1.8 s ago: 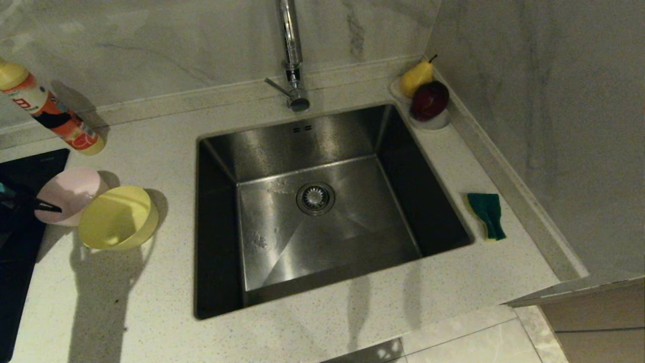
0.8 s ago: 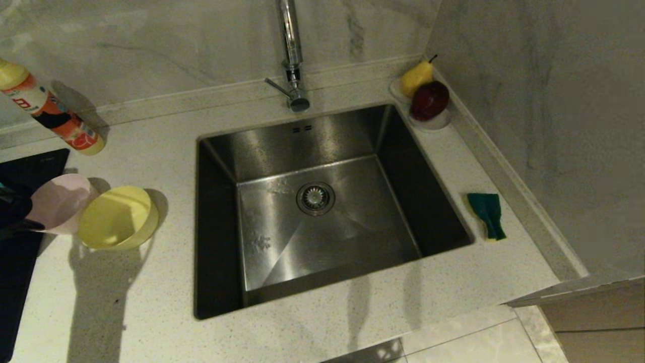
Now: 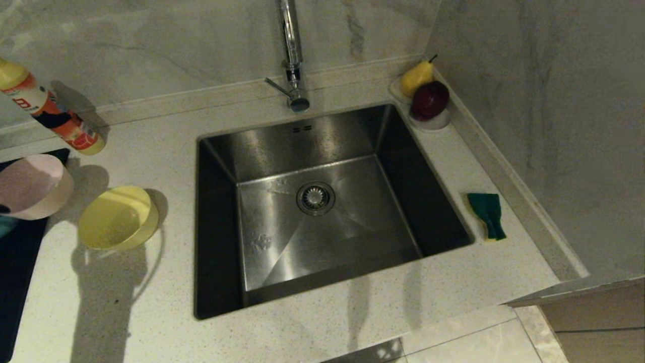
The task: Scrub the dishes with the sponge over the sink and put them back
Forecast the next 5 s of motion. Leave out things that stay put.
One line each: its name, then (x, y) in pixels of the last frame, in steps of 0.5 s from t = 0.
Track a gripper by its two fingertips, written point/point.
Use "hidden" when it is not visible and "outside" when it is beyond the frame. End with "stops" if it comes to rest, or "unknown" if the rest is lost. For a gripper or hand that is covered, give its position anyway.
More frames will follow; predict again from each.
pink bowl: (34, 188) (35, 177) (91, 188) (102, 194) (105, 196) (103, 206) (106, 217) (111, 218) stops
robot's left gripper: outside/(0, 211) outside (58, 209)/(59, 209) (78, 216)/(79, 216) (79, 219)/(80, 218) (72, 231)/(72, 230) (75, 241)/(76, 240) (54, 244)/(83, 214) outside/(29, 185) outside outside

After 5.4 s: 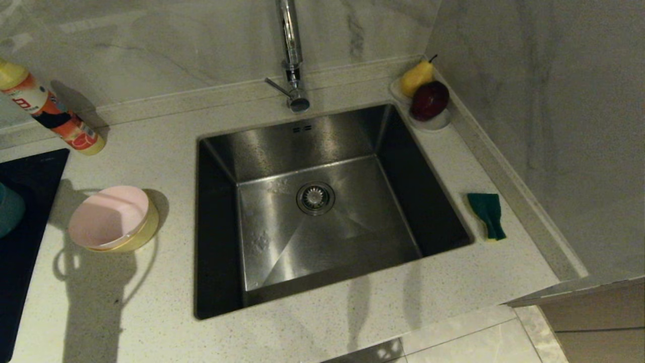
teal bowl: (3, 211) (3, 211) (3, 211) (3, 211) (3, 211) (1, 212) (0, 214) (20, 201) (53, 194) (94, 200) (100, 211)
robot's left gripper: outside outside outside outside outside outside outside outside (43, 219)/(44, 218) (68, 227)/(69, 226) (72, 235)/(73, 234)

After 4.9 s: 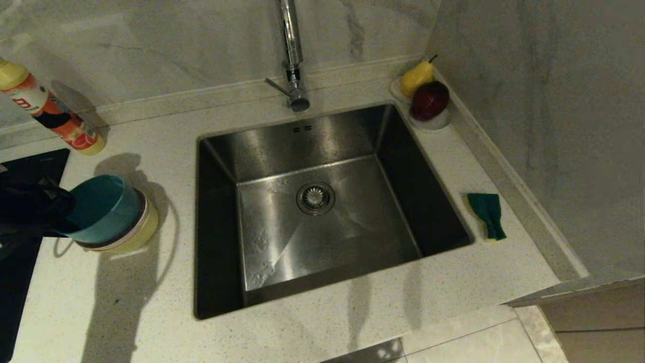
teal bowl: (100, 210) (99, 212) (94, 198) (102, 206) (110, 213) stops
robot's left gripper: (72, 233)/(73, 232) (74, 237)/(76, 236) (69, 222)/(70, 221) (66, 226)/(71, 222) (47, 229)/(81, 199) (39, 175)/(57, 162) (105, 151)/(106, 151) (72, 148)/(73, 148) outside outside outside

